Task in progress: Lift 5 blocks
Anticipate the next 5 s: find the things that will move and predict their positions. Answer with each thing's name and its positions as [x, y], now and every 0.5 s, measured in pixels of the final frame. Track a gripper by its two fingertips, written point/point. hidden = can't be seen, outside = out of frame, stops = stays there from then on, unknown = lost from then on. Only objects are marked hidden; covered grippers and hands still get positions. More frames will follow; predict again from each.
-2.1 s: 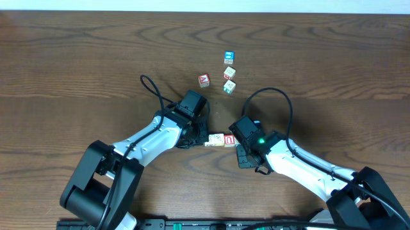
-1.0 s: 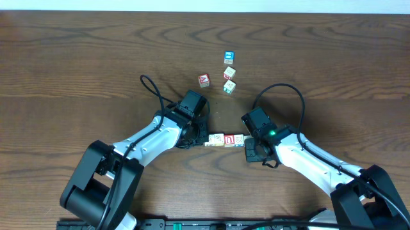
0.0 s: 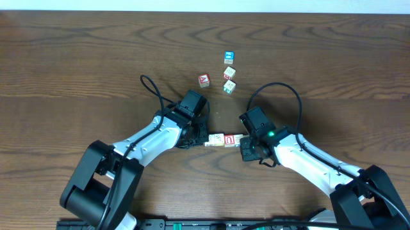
robot's right gripper: [250, 150]/[250, 150] [247, 149]/[247, 149] [247, 151]/[247, 151] [240, 152]/[240, 152] [237, 149]/[237, 149] [236, 149]/[236, 149] [235, 150]/[235, 150] [230, 151]/[230, 151] [230, 150]/[230, 150] stops

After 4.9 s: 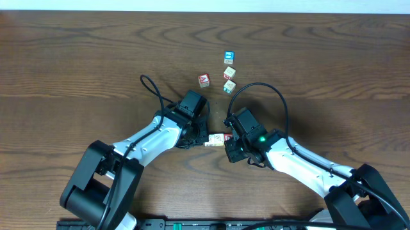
robot's right gripper: [231, 148]/[231, 148] [234, 154]/[234, 154] [238, 149]/[238, 149] [237, 148]/[237, 148] [237, 147]/[237, 147] [241, 153]/[241, 153] [245, 151]/[245, 151] [245, 148]/[245, 148] [245, 147]/[245, 147] [250, 155]/[250, 155] [260, 135]/[260, 135]

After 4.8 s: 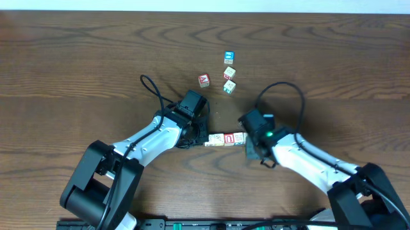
white block with yellow side: [219, 140] [218, 143] [217, 147] [217, 147] [217, 147] [219, 149] [222, 152] stops
red letter U block: [229, 139] [229, 144] [228, 149] [228, 149] [228, 149] [229, 153] [231, 157] stops
white block with blue side: [239, 139] [238, 142] [237, 146] stops
robot's left gripper: [199, 139]/[200, 139] [202, 134]/[203, 134] [202, 136]/[203, 136] [201, 138]/[202, 138] [200, 140]/[201, 140] [200, 142]/[201, 142] [205, 145]/[206, 145] [205, 145]/[206, 145] [187, 135]/[187, 135] [170, 131]/[171, 131] [169, 129]/[170, 128]
robot's right gripper: [260, 148]/[260, 148] [252, 136]/[252, 136] [254, 138]/[254, 138] [256, 141]/[256, 141] [254, 143]/[254, 143] [252, 143]/[252, 143] [252, 144]/[252, 144] [254, 144]/[254, 144] [260, 150]/[260, 150] [252, 161]/[252, 161] [240, 161]/[240, 161]

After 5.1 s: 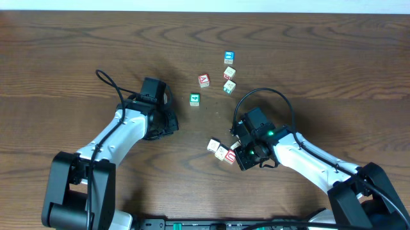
white picture block: [213, 145] [211, 144] [211, 144] [210, 144] [208, 143] [208, 142] [208, 142] [207, 142] [206, 141] stops
white block with yellow side: [222, 152] [218, 152] [217, 152] [217, 152] [215, 151] [213, 151] [213, 150] [212, 150] stops
red letter U block: [231, 157] [227, 155] [227, 155] [227, 155] [224, 154] [223, 154] [223, 153] [222, 153] [220, 152] stops
robot's left gripper: [169, 129]/[170, 129] [169, 129]/[170, 129] [176, 132]/[177, 132] [182, 135]/[183, 135] [192, 140]/[193, 140] [197, 144]/[198, 144] [198, 144]/[199, 144] [198, 144]/[199, 144] [197, 144]/[198, 144] [193, 149]/[194, 149] [186, 130]/[187, 130]
robot's right gripper: [239, 160]/[239, 160] [235, 154]/[235, 154] [237, 157]/[237, 157] [237, 161]/[237, 161] [231, 158]/[231, 158] [228, 157]/[228, 157] [234, 159]/[234, 159] [233, 157]/[233, 157] [225, 156]/[225, 156] stops

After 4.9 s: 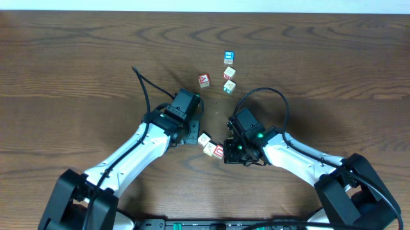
red letter U block: [218, 151] [218, 151] [218, 151] [218, 151] [218, 151] [218, 151] [218, 151] [218, 151] [221, 149] [223, 145] [225, 142]
robot's left gripper: [186, 132]/[187, 132] [192, 133]/[193, 133] [198, 134]/[199, 134] [201, 137]/[202, 138] [199, 134]/[200, 134] [195, 131]/[196, 131] [192, 135]/[193, 135] [198, 139]/[199, 139] [198, 141]/[199, 141] stops
robot's right gripper: [226, 157]/[226, 157] [226, 155]/[226, 155] [225, 154]/[225, 154] [224, 155]/[224, 155] [225, 156]/[225, 156] [225, 156]/[225, 156] [225, 157]/[225, 157] [225, 157]/[225, 157] [226, 156]/[226, 156] [227, 149]/[227, 149] [230, 143]/[230, 143]

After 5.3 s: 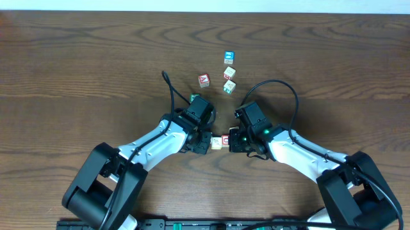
robot's left gripper: [199, 145]/[200, 145] [195, 145]/[197, 146] [194, 145]/[197, 146] [187, 140]/[188, 140] [182, 134]/[183, 134] [164, 124]/[165, 124] [154, 121]/[155, 120] stops
robot's right gripper: [230, 143]/[231, 143] [230, 146]/[233, 146] [234, 152]/[234, 152] [241, 153]/[241, 153] [236, 160]/[236, 160] [226, 151]/[226, 151] [218, 159]/[218, 159] [215, 157]/[215, 157] [213, 153]/[213, 153] [219, 160]/[219, 160] [220, 157]/[220, 157]

